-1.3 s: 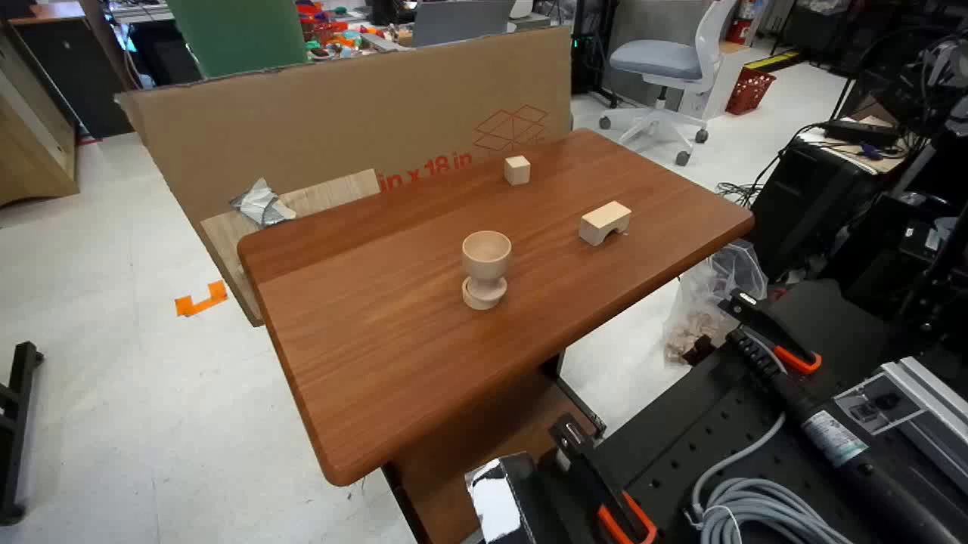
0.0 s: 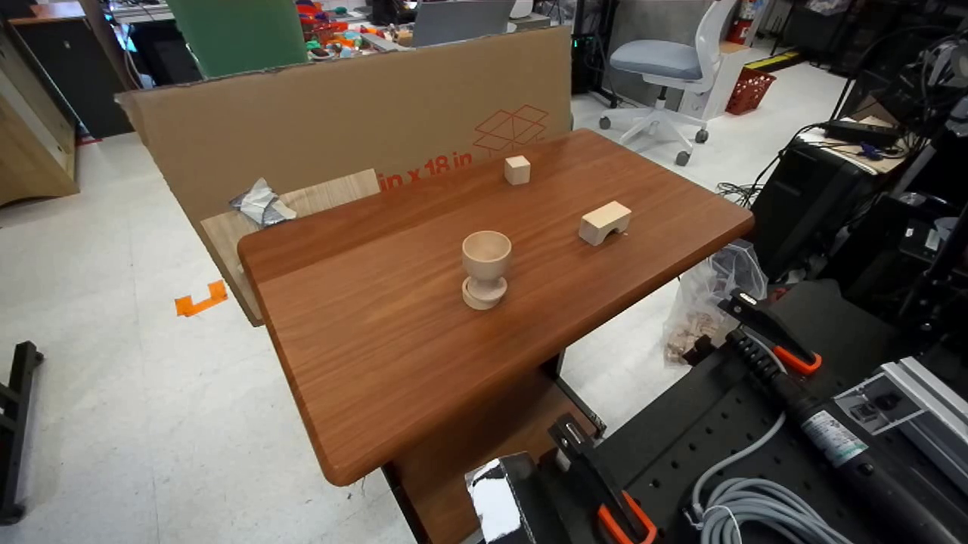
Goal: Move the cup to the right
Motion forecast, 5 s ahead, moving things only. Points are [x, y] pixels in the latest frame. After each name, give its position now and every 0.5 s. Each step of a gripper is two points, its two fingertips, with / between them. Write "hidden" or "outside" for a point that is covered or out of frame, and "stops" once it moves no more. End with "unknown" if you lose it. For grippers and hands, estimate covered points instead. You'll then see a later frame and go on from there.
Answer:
wooden egg cup: [486, 264] [486, 264] [486, 264] [486, 264] [486, 264] [486, 264] [487, 261] [480, 240] [476, 155] [509, 93] [551, 82]
gripper: outside [716, 117]/[632, 162] [639, 163]/[562, 205] [599, 196]/[528, 238] [580, 232]/[516, 280] [548, 235]/[485, 281] [519, 242]/[475, 272] [507, 231]/[471, 254] [495, 143]/[452, 156] [540, 78]/[499, 82] [574, 81]/[536, 78]

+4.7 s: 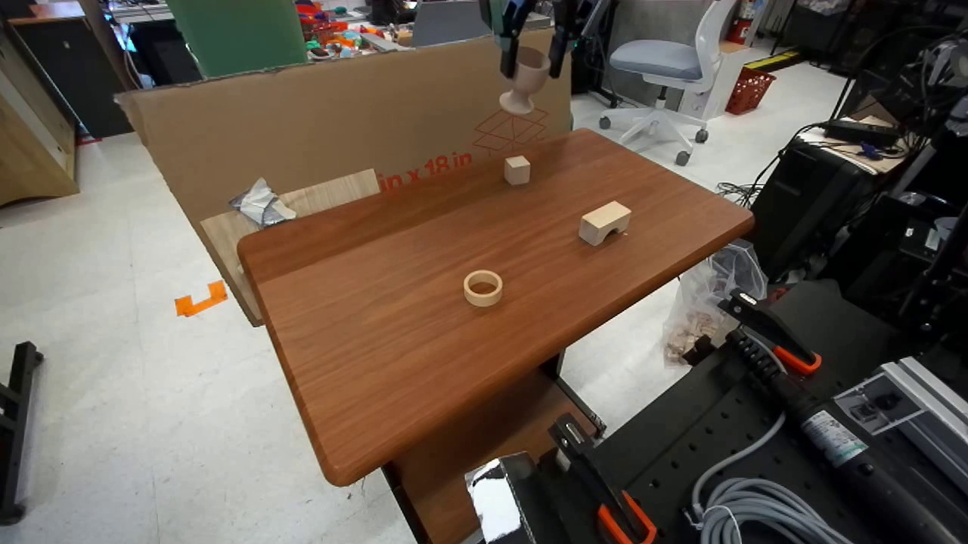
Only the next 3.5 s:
wooden egg cup: [523, 79] [564, 86] [593, 107] [602, 134] [602, 148] stops
gripper: [551, 76]/[511, 76] [588, 86]/[551, 81] [623, 106]/[587, 98] [621, 145]/[591, 135] [620, 150]/[586, 137] [599, 118]/[542, 96] [588, 124]/[506, 111] [550, 135]/[451, 136]

